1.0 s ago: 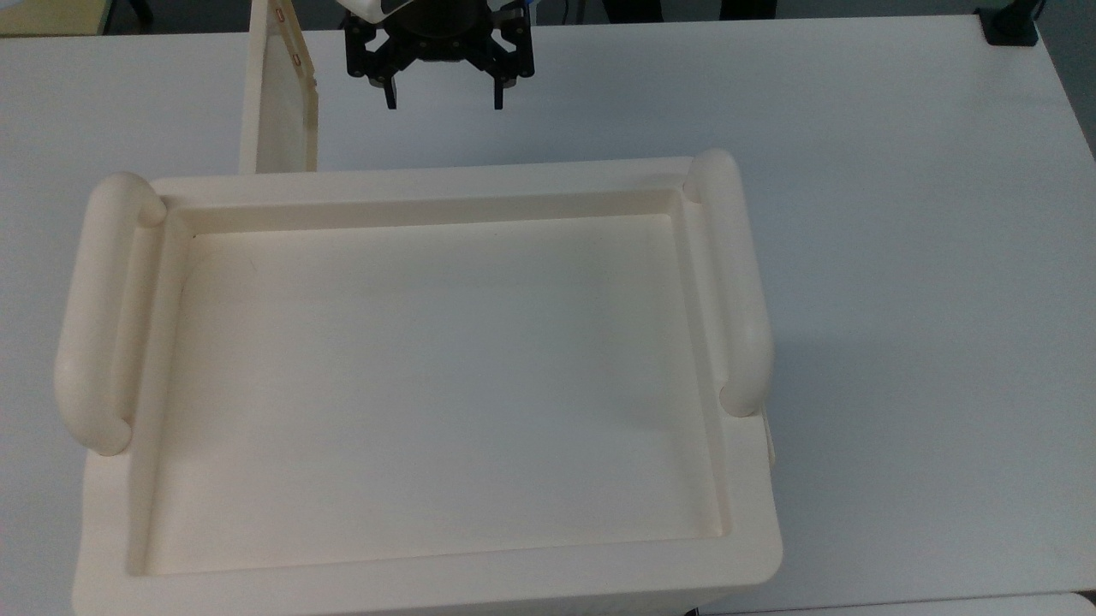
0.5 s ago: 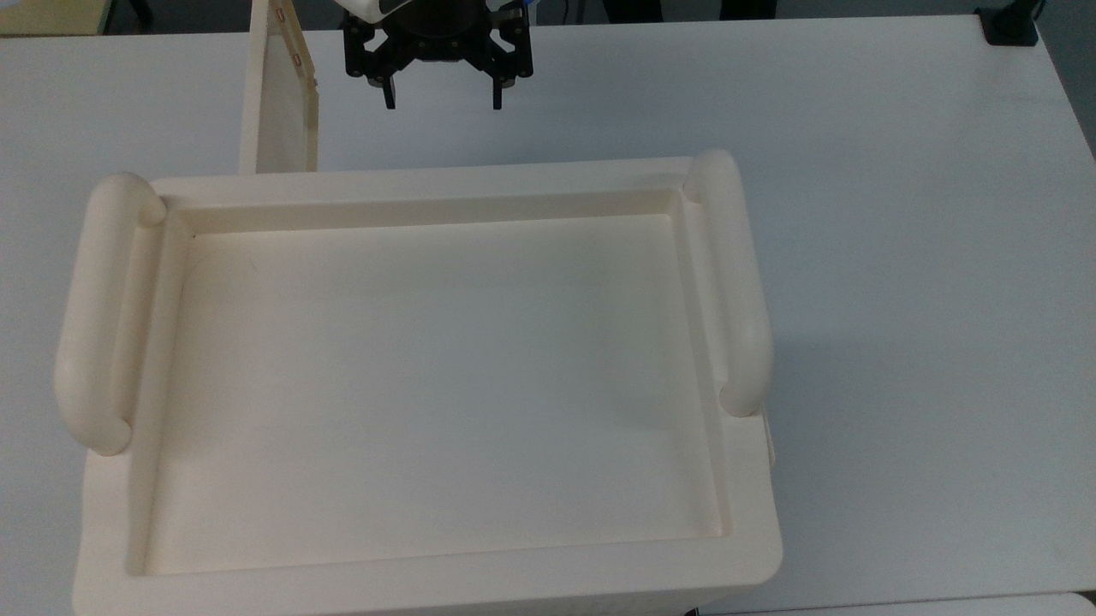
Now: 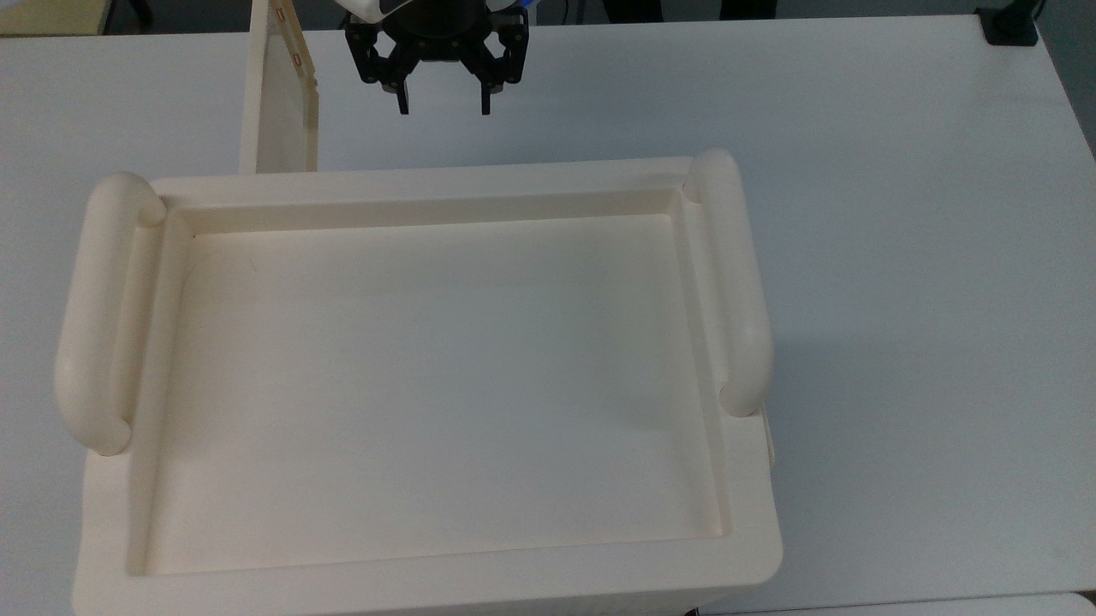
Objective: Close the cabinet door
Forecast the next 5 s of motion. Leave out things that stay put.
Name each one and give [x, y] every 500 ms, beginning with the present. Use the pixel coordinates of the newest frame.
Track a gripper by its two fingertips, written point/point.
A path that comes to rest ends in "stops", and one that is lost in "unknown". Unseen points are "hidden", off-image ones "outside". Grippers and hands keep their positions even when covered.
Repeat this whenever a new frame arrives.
cream cabinet door: [281, 120] [281, 120] [281, 120] [281, 120] [281, 120] [305, 130] [442, 190] hidden hidden hidden hidden
gripper: [410, 111]/[485, 113] [449, 117]/[449, 117] [436, 61]/[437, 61] outside outside [238, 1]/[239, 1] [405, 23]/[406, 23] [417, 71]/[417, 71] [458, 151]/[461, 151] [423, 107]/[455, 109] [378, 75]/[473, 84]

